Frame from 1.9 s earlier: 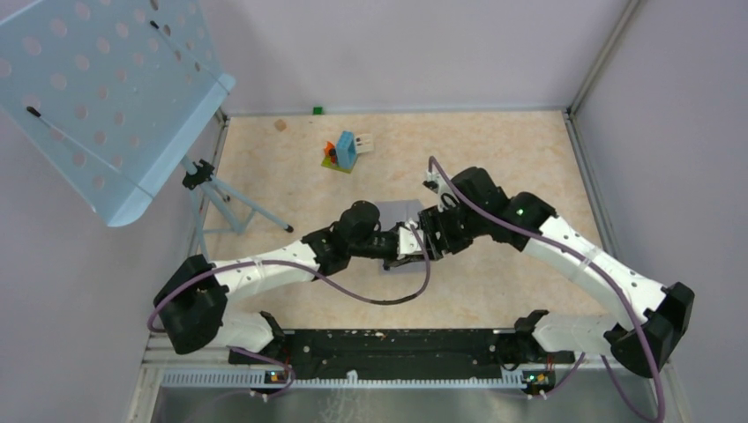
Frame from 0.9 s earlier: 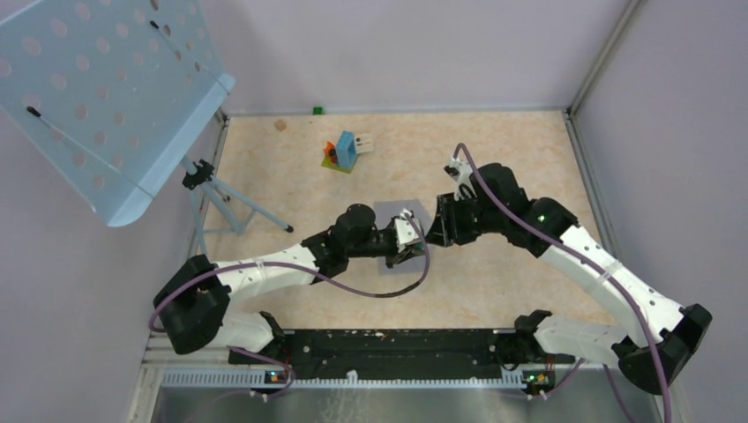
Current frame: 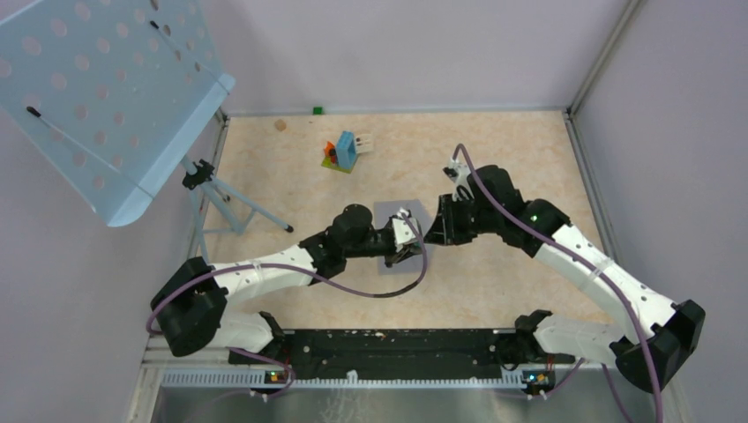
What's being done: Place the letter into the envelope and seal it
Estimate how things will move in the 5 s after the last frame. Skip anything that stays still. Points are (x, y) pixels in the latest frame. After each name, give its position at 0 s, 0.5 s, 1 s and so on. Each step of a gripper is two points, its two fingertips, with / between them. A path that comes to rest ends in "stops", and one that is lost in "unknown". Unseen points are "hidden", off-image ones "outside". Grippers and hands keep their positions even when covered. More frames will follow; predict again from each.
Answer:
green and white glue stick: hidden hidden (397, 192) (391, 186) (383, 181) (375, 176) (376, 171) (383, 164) stops
robot's left gripper: (424, 244)/(425, 250) (419, 240)/(421, 247) (405, 204)/(409, 207) (401, 190)/(405, 191) (401, 188)/(405, 188) (392, 180)/(395, 177) (389, 175)/(390, 170) (395, 166)/(395, 160) stops
robot's right gripper: (427, 238)/(431, 237) (439, 229)/(443, 229) (459, 211)/(465, 212) (466, 214)/(470, 214) (463, 211)/(472, 212) (462, 203)/(475, 204) (417, 178)/(432, 175) (389, 184)/(401, 179) (385, 175)/(394, 171) stops

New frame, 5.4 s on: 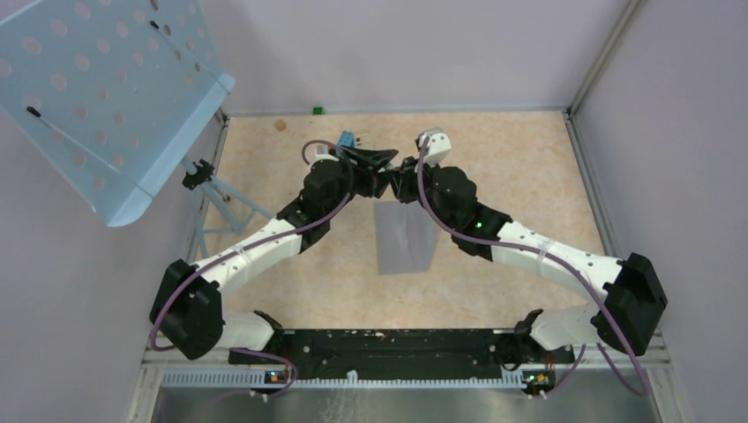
green and white glue stick: (387, 168) (403, 169) (416, 175) (419, 189) (422, 208) (423, 216) stops
robot's left gripper: (394, 169)/(395, 151) (386, 171)/(392, 146) (366, 160)/(392, 164) (392, 181)/(411, 213) (401, 195)/(411, 226) (417, 203)/(421, 227) (423, 209)/(426, 226) (428, 215)/(430, 223) (434, 215)/(435, 223) stops
robot's right gripper: (388, 170)/(393, 168) (400, 174)/(405, 173) (420, 182)/(426, 181) (423, 185)/(429, 184) (425, 209)/(431, 207) (427, 218)/(432, 217) (427, 219)/(432, 218) (427, 219)/(432, 218) (428, 219)/(440, 216) (432, 210)/(461, 205) (435, 210)/(452, 207)

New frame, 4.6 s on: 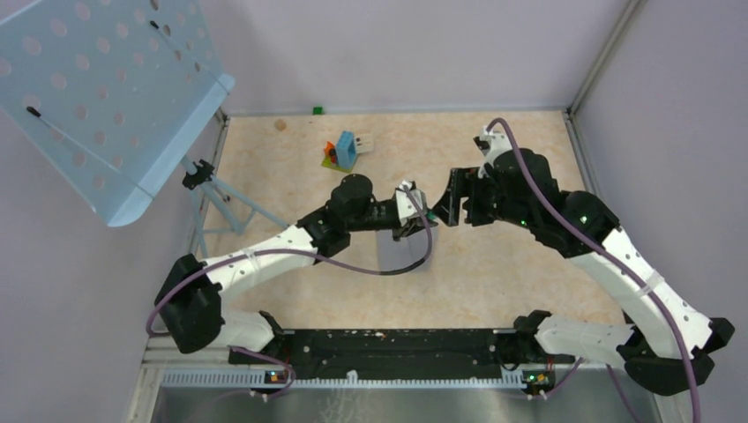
green and white glue stick: (428, 216) (423, 214) (418, 211) (415, 212) (414, 226) (413, 241) (411, 248) (411, 250) (411, 250) (413, 245) (413, 233)
robot's left gripper: (436, 215)/(437, 222) (433, 220)/(433, 228) (422, 206)/(424, 213) (421, 206)/(424, 213) (422, 210)/(424, 218) (421, 245)/(419, 252) (415, 254)/(412, 259) (415, 256)/(412, 261) (415, 256)/(411, 261) (415, 255)/(412, 260) (416, 235)/(416, 241)
robot's right gripper: (435, 208)/(462, 204) (435, 209)/(448, 207) (425, 206)/(437, 207) (420, 199)/(432, 200) (419, 202)/(431, 202) (432, 227)/(445, 215) (422, 254)/(429, 240) (414, 248)/(421, 233) (411, 243)/(416, 232) (413, 243)/(416, 236) (415, 227)/(419, 224)

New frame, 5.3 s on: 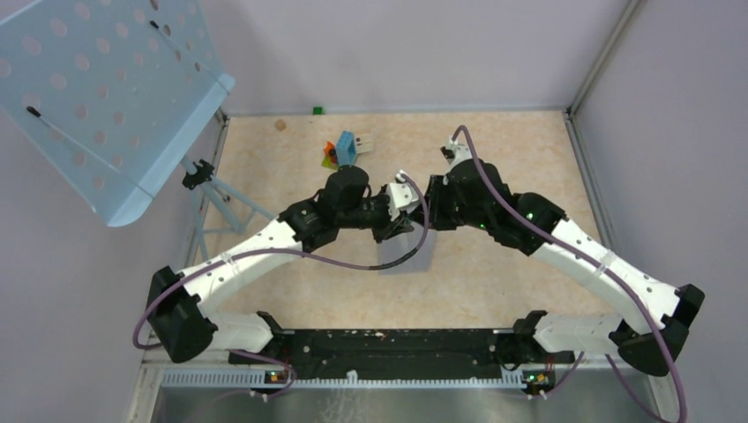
green and white glue stick: (413, 219) (410, 221) (410, 240) (410, 240) (411, 226) (411, 213) (415, 231) (413, 249) (413, 246) (414, 225) (409, 221)
robot's left gripper: (411, 221)/(413, 228) (415, 224)/(414, 231) (416, 247)/(413, 253) (416, 249)/(413, 254) (416, 217)/(418, 224) (414, 210)/(416, 217) (421, 242)/(420, 249) (419, 259)/(415, 264) (419, 259)/(415, 264) (420, 227)/(420, 234) (408, 205)/(411, 212)
robot's right gripper: (412, 215)/(417, 215) (421, 219)/(442, 206) (413, 241)/(421, 224) (410, 233)/(412, 228) (416, 209)/(421, 207) (414, 201)/(427, 201) (438, 216)/(457, 200) (414, 247)/(423, 227) (413, 244)/(417, 233) (418, 213)/(420, 212) (408, 196)/(418, 196)

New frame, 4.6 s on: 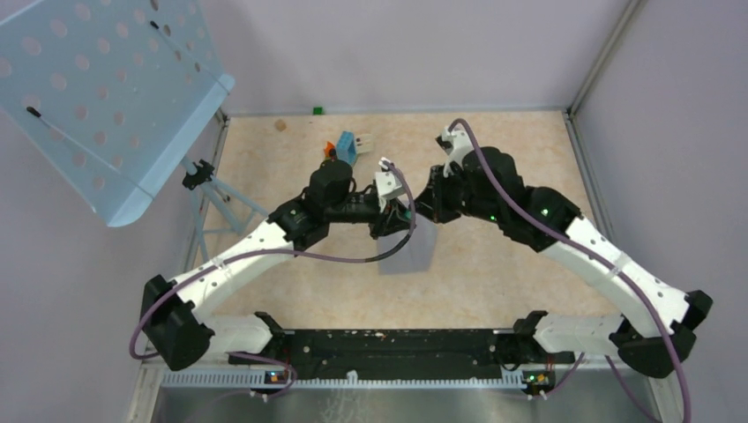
green and white glue stick: (409, 215) (409, 223) (409, 231) (409, 235) (410, 231) (410, 218) (411, 226) (416, 245) stops
robot's left gripper: (415, 217)/(416, 224) (408, 206)/(411, 213) (414, 231)/(412, 237) (413, 244)/(410, 249) (413, 244)/(410, 249) (414, 215)/(416, 222) (410, 213)/(413, 221) (421, 254)/(419, 260) (418, 264)/(415, 269) stops
robot's right gripper: (415, 205)/(416, 204) (408, 197)/(427, 196) (421, 224)/(436, 206) (410, 236)/(417, 220) (408, 228)/(411, 222) (413, 204)/(417, 203) (407, 200)/(429, 199) (426, 223)/(438, 206) (417, 244)/(423, 229) (416, 248)/(420, 236) (415, 245)/(417, 239)

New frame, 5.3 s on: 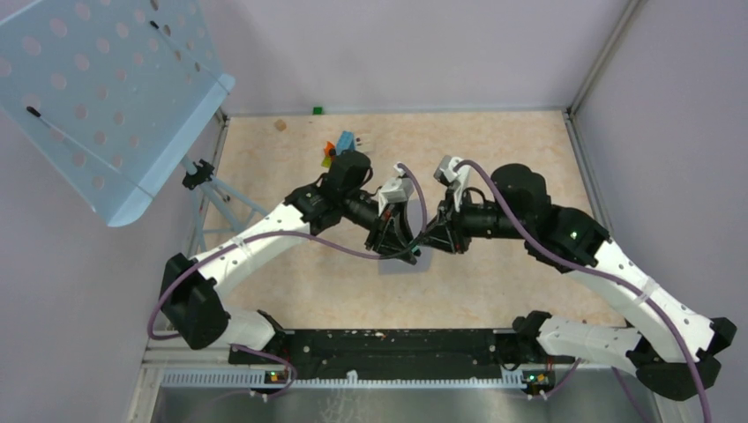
green and white glue stick: (415, 248) (410, 219) (408, 211) stops
robot's left gripper: (419, 255)/(417, 260) (410, 223)/(411, 230) (412, 209)/(414, 216) (412, 213)/(414, 220) (414, 215)/(415, 222) (406, 204)/(414, 230) (405, 201)/(413, 229) (413, 208)/(417, 227) (417, 212)/(419, 223) stops
robot's right gripper: (417, 238)/(419, 234) (409, 212)/(415, 211) (405, 217)/(417, 215) (409, 205)/(422, 204) (404, 208)/(412, 208) (414, 206)/(420, 206) (422, 206)/(427, 205) (419, 204)/(424, 203) (417, 205)/(423, 204) (413, 207)/(421, 205) (409, 206)/(418, 205)

